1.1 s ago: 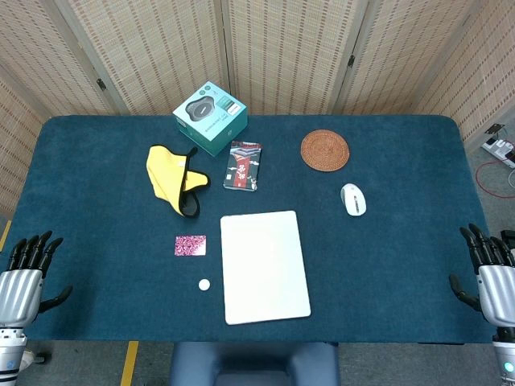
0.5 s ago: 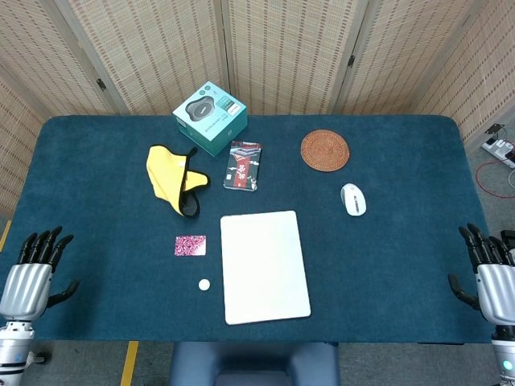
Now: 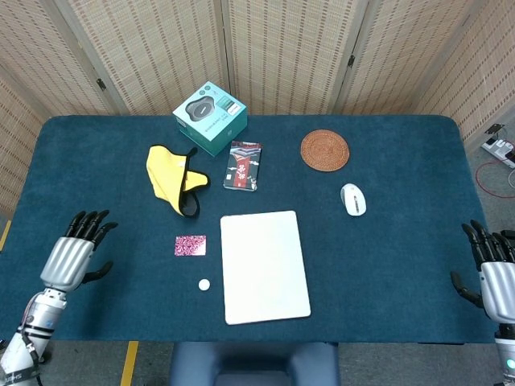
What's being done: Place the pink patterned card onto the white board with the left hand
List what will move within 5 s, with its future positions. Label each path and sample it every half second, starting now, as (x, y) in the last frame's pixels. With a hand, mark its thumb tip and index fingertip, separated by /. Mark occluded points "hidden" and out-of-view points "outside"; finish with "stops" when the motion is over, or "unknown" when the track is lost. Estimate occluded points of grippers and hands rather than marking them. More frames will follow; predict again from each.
pink patterned card: (190, 245) (190, 245) (190, 245) (190, 245) (190, 245) (192, 244) (193, 247) (216, 251) (241, 257) (245, 257) (245, 257)
left robot hand: (111, 263)/(117, 224) (150, 258)/(164, 226) (168, 257)/(180, 229) (178, 257)/(189, 233) (181, 255)/(190, 234) (182, 254)/(192, 234) (183, 255)/(192, 236) (204, 259)/(216, 239) (227, 264)/(241, 240) (215, 267)/(232, 240) (196, 281)/(212, 261)
right robot hand: (452, 273)/(463, 224) (453, 272)/(463, 224) (457, 273)/(468, 225) (460, 273)/(472, 226) (463, 274)/(475, 226) (464, 274)/(476, 226) (463, 274)/(476, 226) (467, 277)/(481, 228) (472, 278)/(488, 231) (468, 277)/(483, 229) (462, 275)/(475, 227)

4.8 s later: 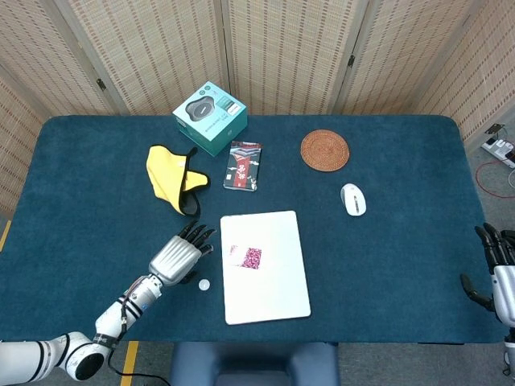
small white round magnet: (204, 285) (204, 285) (204, 285) (204, 285) (205, 280) (218, 268) (237, 258) (248, 258) stops
left robot hand: (196, 273)/(212, 250) (197, 295)/(212, 276) (201, 291)/(213, 275) (202, 290)/(213, 274) (203, 286)/(213, 270) (214, 274)/(224, 258) (234, 263)/(245, 247) (245, 263)/(258, 243) (220, 250)/(233, 220) (144, 238)/(144, 201) (85, 268)/(81, 232)
right robot hand: (463, 275)/(476, 227) (462, 275)/(474, 227) (464, 276)/(477, 228) (465, 277)/(478, 229) (465, 277)/(478, 229) (467, 278)/(480, 230) (472, 279)/(488, 231) (477, 280)/(494, 233) (476, 279)/(492, 231) (468, 277)/(483, 228) (457, 284)/(469, 236)

